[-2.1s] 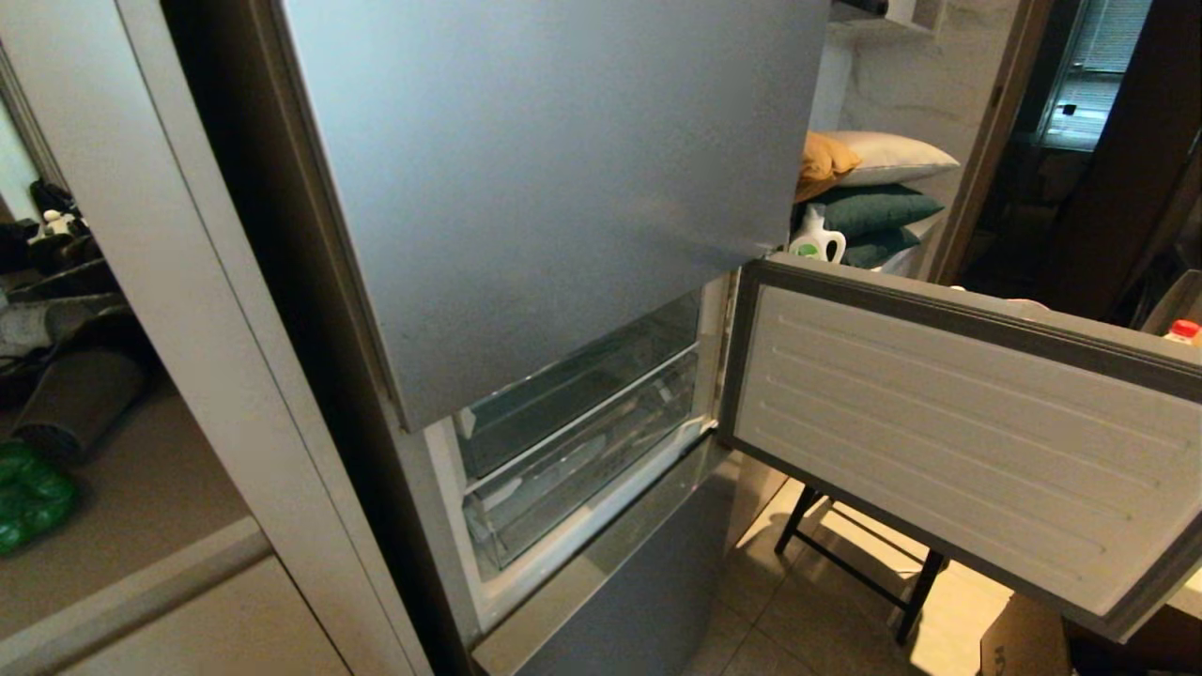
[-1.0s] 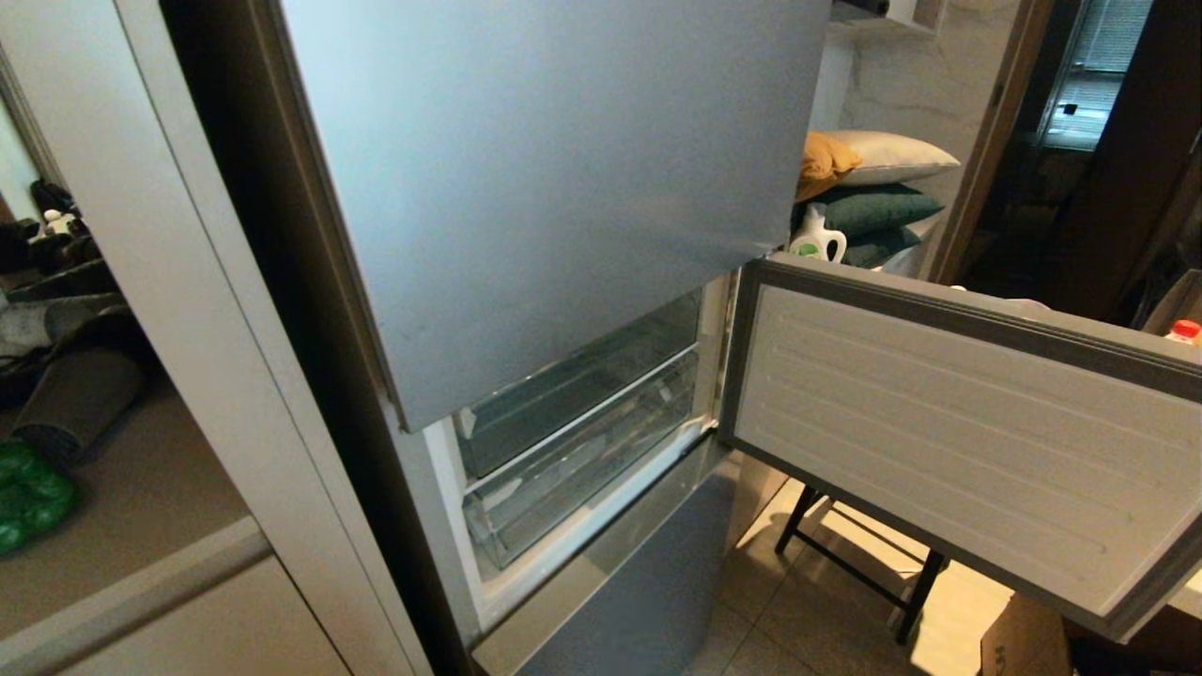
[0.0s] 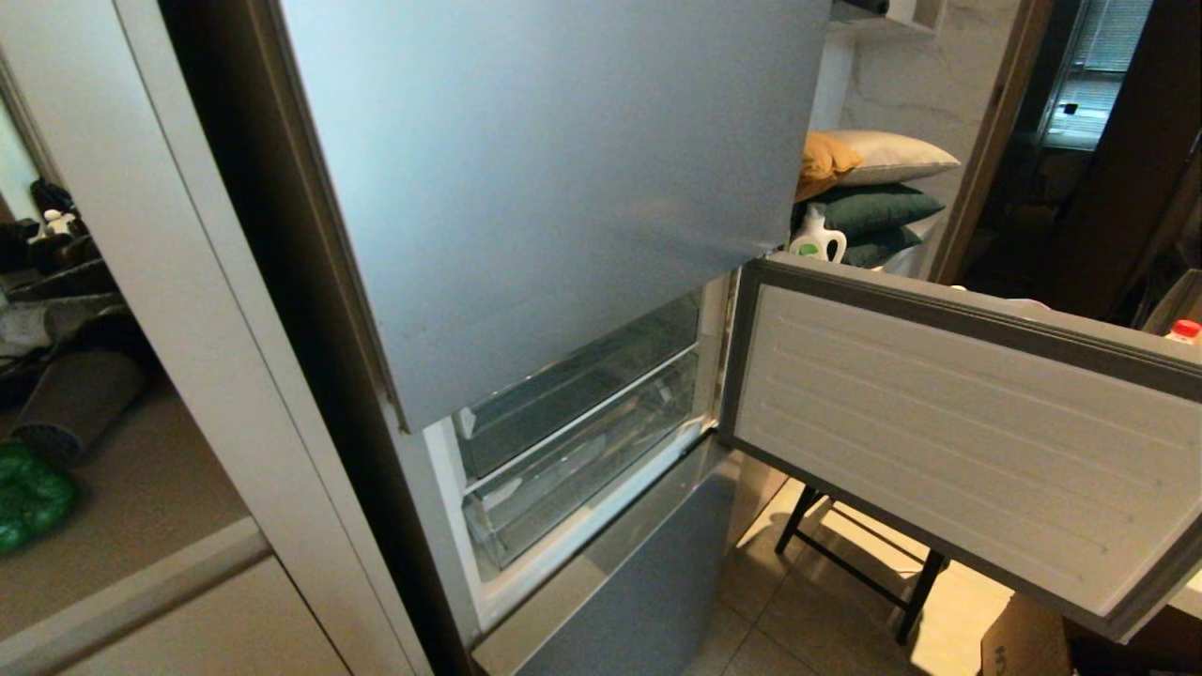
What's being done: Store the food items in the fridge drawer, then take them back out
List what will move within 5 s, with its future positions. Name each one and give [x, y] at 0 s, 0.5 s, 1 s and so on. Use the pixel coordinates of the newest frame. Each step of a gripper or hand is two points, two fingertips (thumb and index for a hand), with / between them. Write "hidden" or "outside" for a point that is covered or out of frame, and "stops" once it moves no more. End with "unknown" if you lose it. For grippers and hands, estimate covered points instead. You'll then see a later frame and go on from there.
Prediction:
silver fridge middle door: [962, 428] [962, 428] [959, 446] [935, 468] [896, 488] [849, 511] [741, 522] [747, 521] [688, 502] [628, 482] [590, 445]
black robot gripper: outside outside outside outside outside [1054, 545]/[1059, 537] [1005, 570]/[1011, 561] [845, 550]/[849, 542] [756, 490]/[759, 482] [667, 434]/[670, 427] [617, 410]/[621, 404]
human hand on the left: outside outside outside outside outside [1031, 296]/[1019, 298] [862, 268]/[857, 276] [835, 284]/[821, 288] [857, 230]/[850, 238] [877, 182]/[877, 193] [886, 204]/[878, 216]
human hand on the right: outside outside outside outside outside [1064, 236]/[1039, 247] [1012, 245]/[987, 250] [980, 237]/[955, 249] [939, 207]/[917, 215] [901, 181]/[881, 184] [913, 200]/[892, 209]

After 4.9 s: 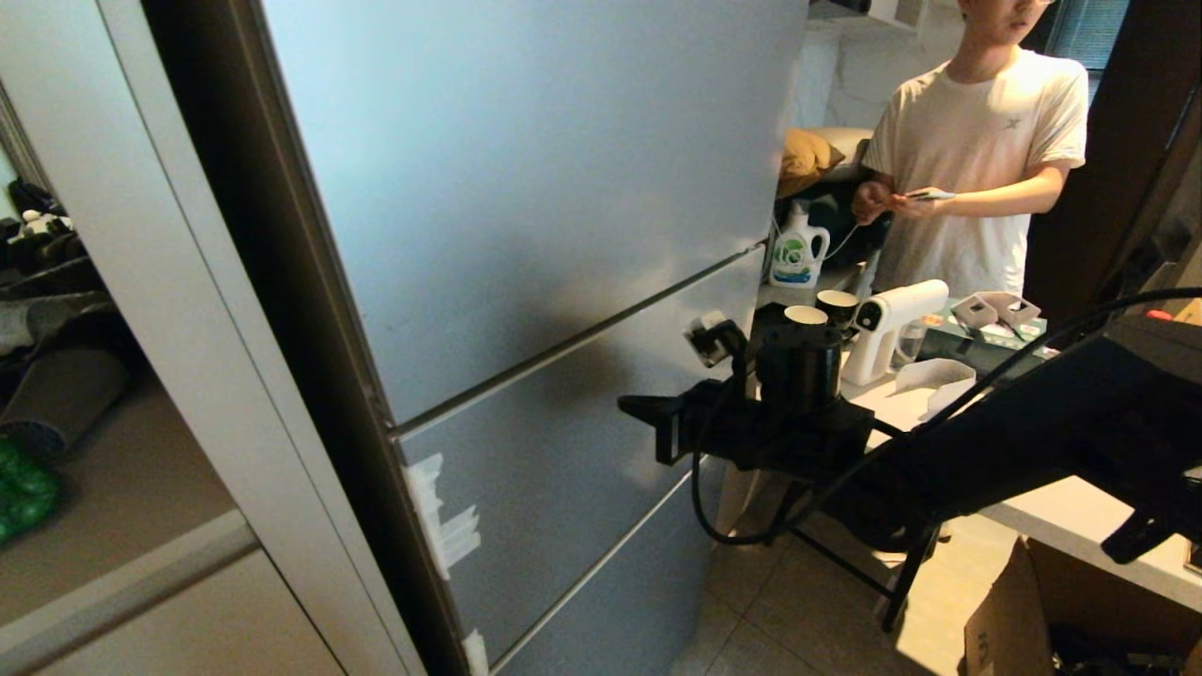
silver fridge middle door: [590, 445] [590, 445] [590, 445] [590, 445] [590, 445] [590, 445] [590, 445] [590, 445] [630, 445] [817, 464] [1018, 509]
black robot gripper: [618, 406]/[622, 400] [614, 439]/[618, 432] [837, 435]/[845, 426] outside outside outside outside outside outside outside outside
human hand on the left: [888, 197]/[883, 208] [871, 250]/[846, 265] [855, 281]/[833, 290] [845, 294]/[826, 300] [838, 292]/[819, 291] [1047, 243]/[1063, 250] outside outside outside outside outside
human hand on the right: [913, 193]/[892, 201] [911, 239]/[892, 262] [971, 267]/[962, 284] [1026, 290]/[1028, 308] [1061, 309]/[1056, 328] outside outside outside outside outside outside

